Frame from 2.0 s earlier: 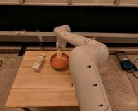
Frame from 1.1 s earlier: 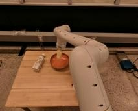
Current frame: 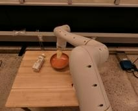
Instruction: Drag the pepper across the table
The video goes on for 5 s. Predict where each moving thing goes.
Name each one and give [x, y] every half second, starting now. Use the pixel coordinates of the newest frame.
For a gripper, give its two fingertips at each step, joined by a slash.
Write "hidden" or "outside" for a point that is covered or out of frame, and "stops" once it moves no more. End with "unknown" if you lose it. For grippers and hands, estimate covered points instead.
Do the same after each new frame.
robot's right gripper: [58, 59]/[62, 50] [58, 59]/[62, 50] [60, 65]/[64, 55] [62, 73]/[65, 61] [63, 80]/[67, 68] [65, 83]/[70, 72] [66, 84]/[71, 73] [66, 85]/[71, 73] [67, 89]/[71, 77] [70, 91]/[73, 78] [72, 91]/[75, 78]

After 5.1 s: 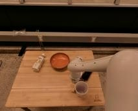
dark red pepper: [79, 84] [80, 84] [80, 85] [75, 85] [69, 83] [64, 82] [59, 81] [54, 80] [49, 79] [45, 79] [42, 81]
robot's right gripper: [72, 90]/[75, 79] [74, 86]/[75, 82] [75, 85]/[75, 84] [70, 84]/[70, 83] [65, 82]/[65, 81] [60, 81]/[60, 81] [54, 80]/[54, 79] [49, 80]/[49, 79] [43, 79]/[43, 78] [39, 82]/[40, 78] [36, 87]/[36, 76]

